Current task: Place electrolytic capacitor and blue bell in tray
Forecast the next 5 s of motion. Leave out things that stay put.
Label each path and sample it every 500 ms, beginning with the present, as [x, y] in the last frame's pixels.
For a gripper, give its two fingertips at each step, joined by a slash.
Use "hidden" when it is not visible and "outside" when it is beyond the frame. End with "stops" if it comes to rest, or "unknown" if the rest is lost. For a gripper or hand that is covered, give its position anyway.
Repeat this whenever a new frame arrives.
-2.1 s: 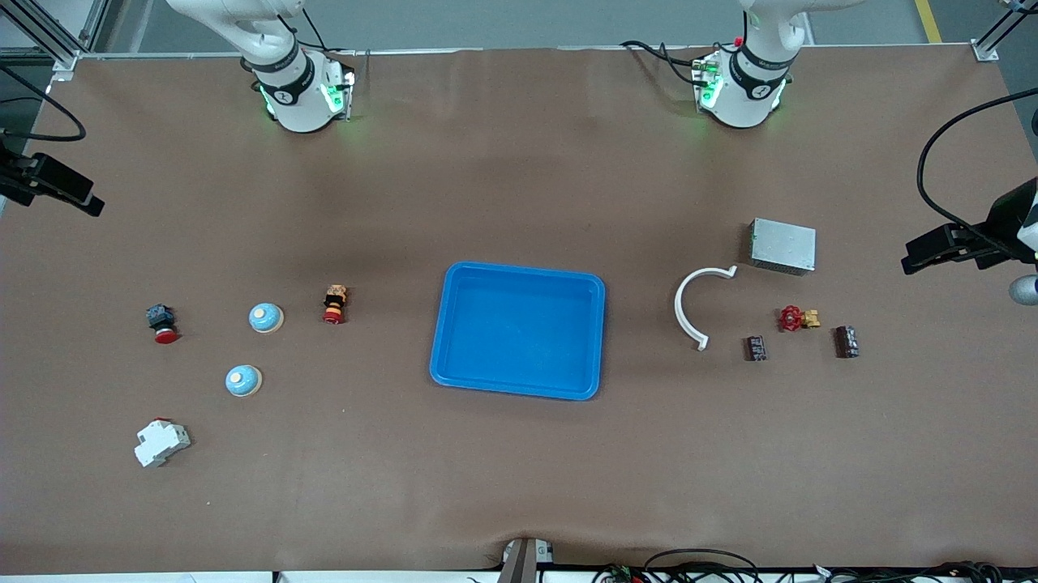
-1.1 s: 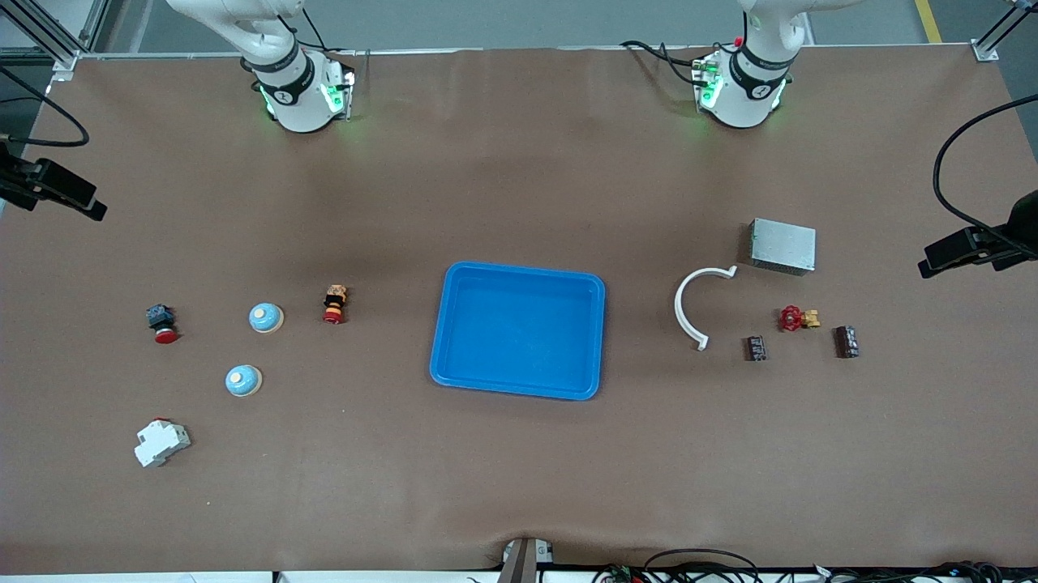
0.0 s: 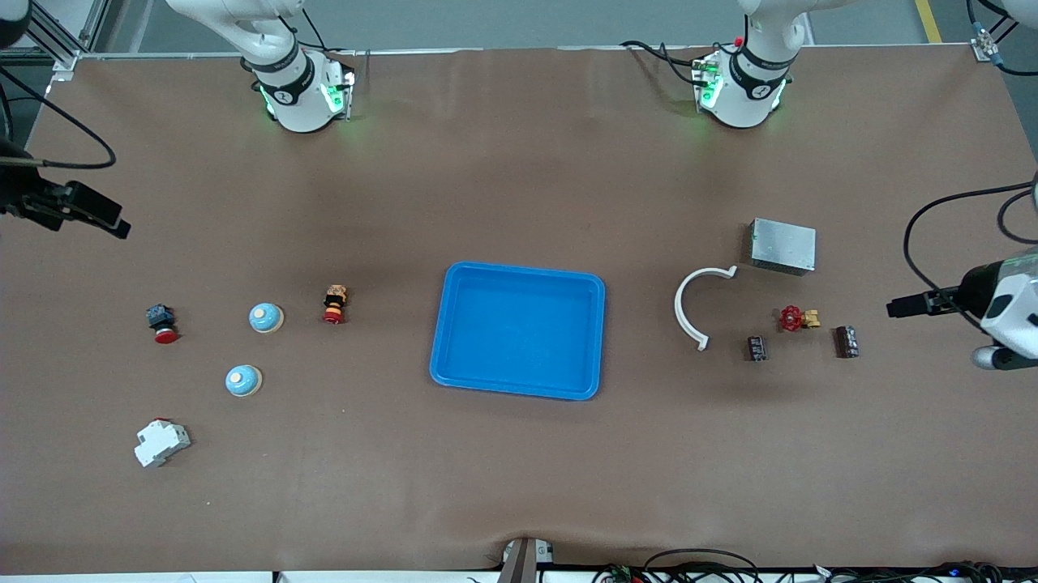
robot's left gripper: [892, 310]/[946, 302] [864, 321]/[915, 316] [853, 341]/[900, 335] [849, 341]/[893, 335] [835, 340]/[877, 333] [836, 341]/[876, 334] [828, 339]/[868, 331] [829, 340]/[863, 334] [837, 340]/[851, 337] [851, 346]/[866, 343] [840, 329]/[856, 324]
robot's right gripper: [64, 226]/[125, 233] [63, 246]/[123, 254] [27, 243]/[86, 253] [109, 304]/[166, 307] [144, 353]/[194, 359] [156, 358]/[202, 365] [193, 372]/[236, 378] [211, 372]/[252, 377] [218, 374]/[259, 379] stops

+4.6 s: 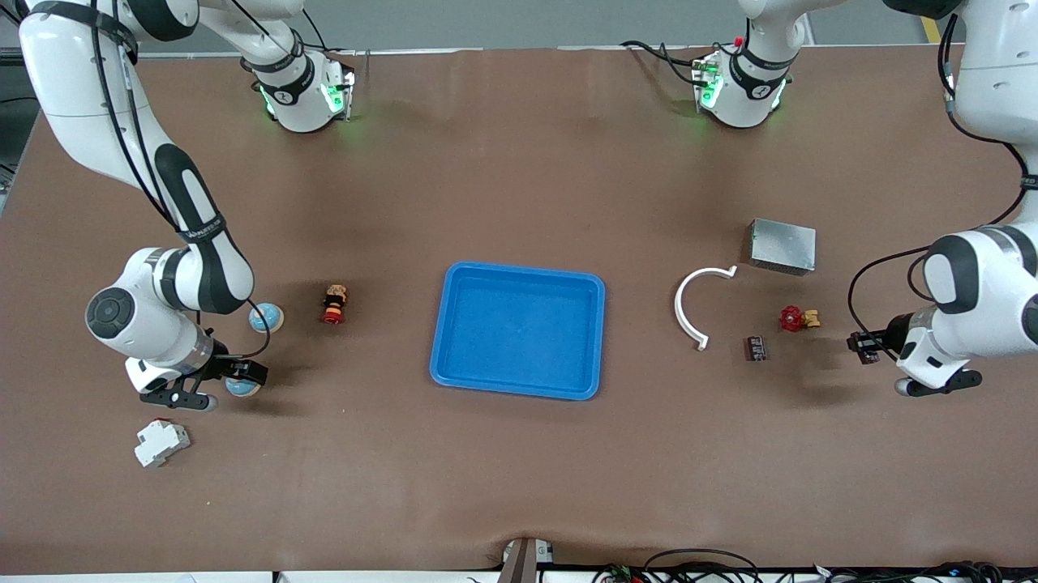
blue bell: [243, 381] [244, 381] [262, 378] [294, 357] [341, 325] [396, 306] [438, 295] [457, 299] [466, 301] [471, 303] [477, 303]
black electrolytic capacitor: [864, 348] [839, 329] [782, 311] [685, 302] [595, 301] [563, 304] [555, 313] [556, 313] [560, 311] stops
robot's left gripper: [852, 343]/[867, 340] [835, 327]/[851, 322] [775, 309]/[791, 301] [682, 300]/[697, 290] [593, 302]/[606, 292] [561, 303]/[572, 292] [554, 310]/[564, 300] [558, 312]/[568, 302] [550, 324]/[574, 298] [608, 322]/[648, 297] [697, 333]/[746, 321]
robot's right gripper: [220, 375]/[260, 380] [228, 377]/[258, 381] [246, 377]/[273, 382] [271, 351]/[298, 360] [328, 316]/[356, 329] [398, 287]/[423, 303] [428, 283]/[452, 298] [446, 288]/[469, 303] [455, 290]/[477, 305] [462, 292]/[484, 308] [468, 289]/[490, 305]

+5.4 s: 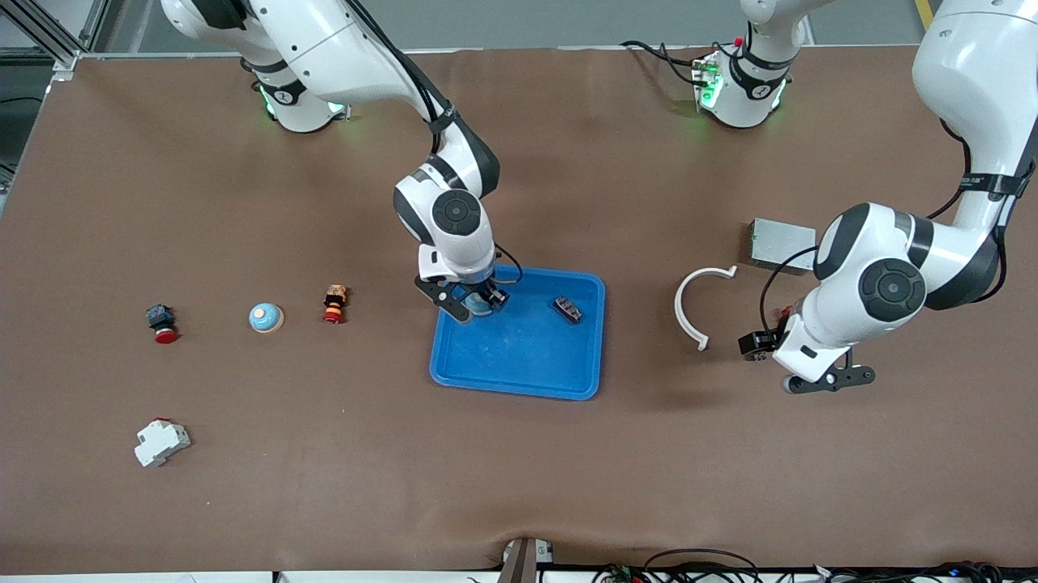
black electrolytic capacitor: [756, 348] [756, 348] [756, 348] [756, 348] [753, 348] [750, 350] [717, 345] [672, 339] [591, 333] [561, 341] [552, 352]
robot's left gripper: [750, 349]/[798, 341] [739, 355]/[784, 351] [735, 353]/[776, 349] [740, 350]/[778, 346] [748, 348]/[762, 345] [744, 352]/[758, 348] [733, 350]/[748, 343] [666, 340]/[681, 331] [597, 334]/[611, 324] [558, 346]/[570, 336] [554, 355]/[565, 345]
robot's right gripper: [471, 289]/[492, 305] [476, 293]/[496, 309] [473, 290]/[504, 315] [462, 292]/[498, 316] [372, 321]/[414, 343] [249, 326]/[297, 340] [213, 322]/[257, 330] [216, 317]/[258, 324] [233, 313]/[273, 320] [237, 313]/[277, 320] [242, 311]/[281, 317]

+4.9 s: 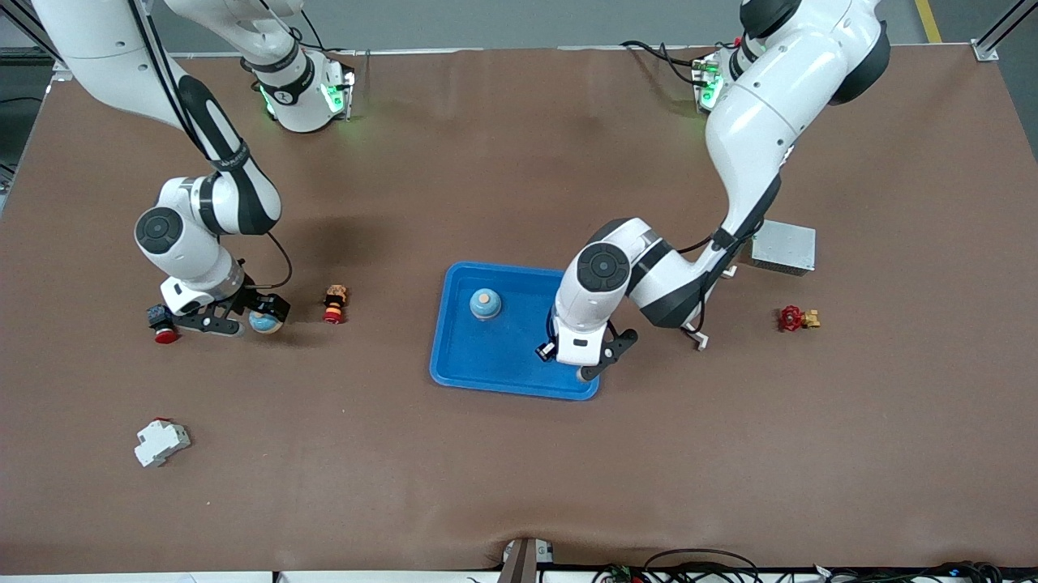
blue bell: [266, 317] [266, 317] [267, 317] [267, 314] [289, 310] [351, 315] [414, 325] [444, 337] [453, 340] [464, 339] [470, 339]
robot's left gripper: [554, 354]/[565, 345] [556, 355]/[567, 346] [556, 355]/[567, 346] [554, 363]/[574, 346] [568, 382]/[599, 351] [653, 384]/[690, 353] [758, 359]/[800, 342] [820, 356]/[866, 350] [853, 363]/[899, 353] [873, 362]/[917, 350] [890, 350]/[938, 344]
robot's right gripper: [241, 311]/[280, 318] [245, 311]/[284, 317] [253, 313]/[279, 317] [255, 310]/[281, 314] [260, 300]/[287, 308] [326, 300]/[353, 313] [406, 310]/[430, 328] [436, 323]/[458, 341] [442, 328]/[464, 346] [457, 325]/[478, 343] [468, 320]/[489, 338]

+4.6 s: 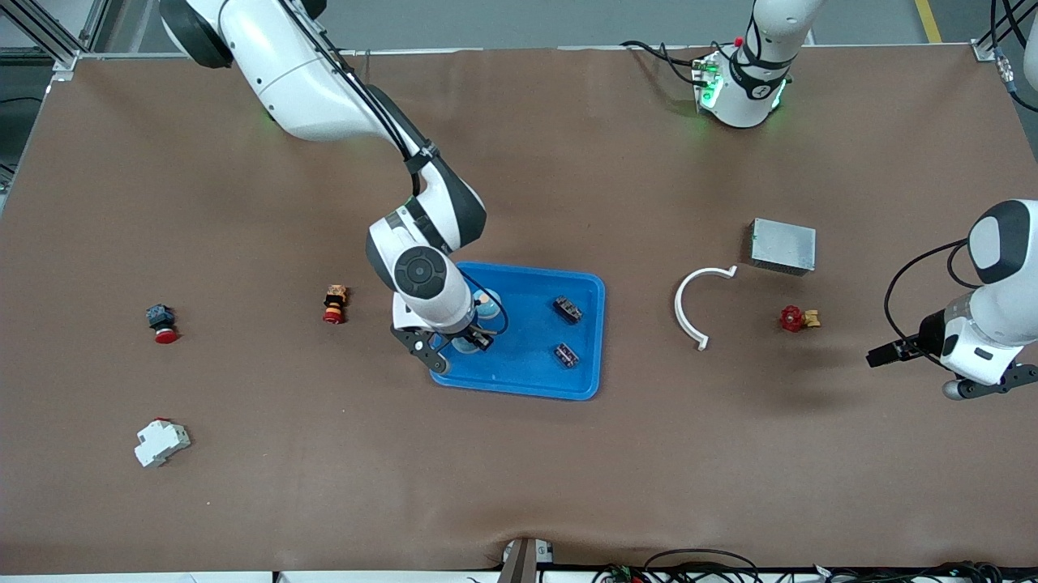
robot's left gripper: [874, 362]/[918, 349] [895, 346]/[943, 341] [917, 330]/[971, 323] [937, 321]/[999, 314] [938, 318]/[999, 310] [934, 301]/[994, 293] [916, 297]/[976, 288] [907, 289]/[969, 280] [913, 281]/[974, 271] [924, 263]/[988, 253] [934, 230]/[1002, 222]
robot's right gripper: [459, 324]/[480, 342] [469, 320]/[490, 338] [470, 324]/[490, 342] [472, 334]/[492, 353] [472, 335]/[491, 354] [470, 336]/[492, 355] [465, 334]/[496, 361] [465, 336]/[496, 363] [459, 339]/[491, 366] [419, 344]/[458, 368] [351, 352]/[396, 372]

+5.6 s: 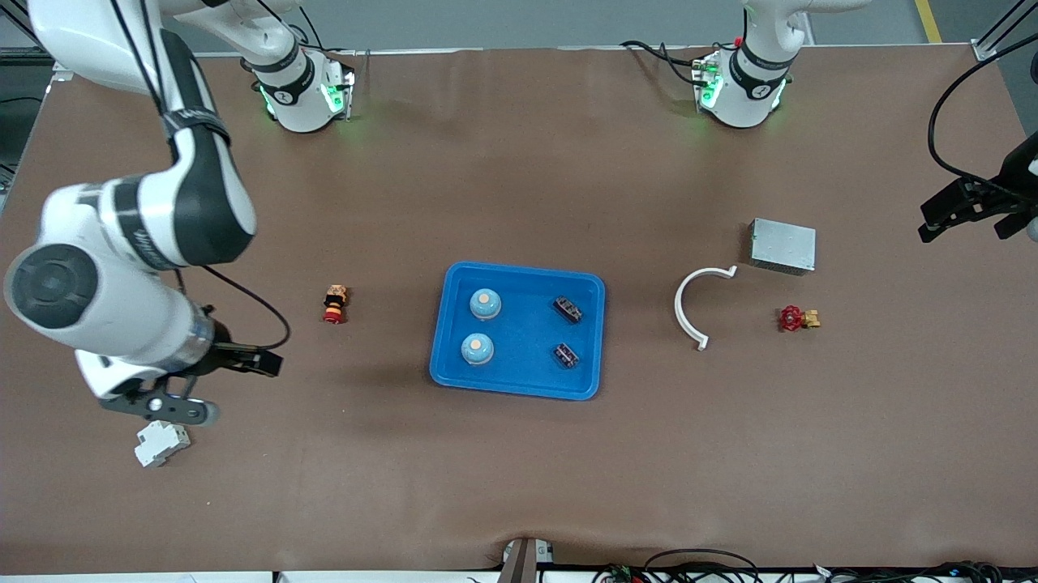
robot's right gripper: [217, 360]/[274, 370] [129, 333]/[194, 337] [57, 295]/[127, 298] [33, 258]/[102, 264] [43, 231]/[104, 236] [30, 216]/[94, 221] [18, 203]/[86, 209] [24, 207]/[90, 213] [41, 213]/[106, 218] stops

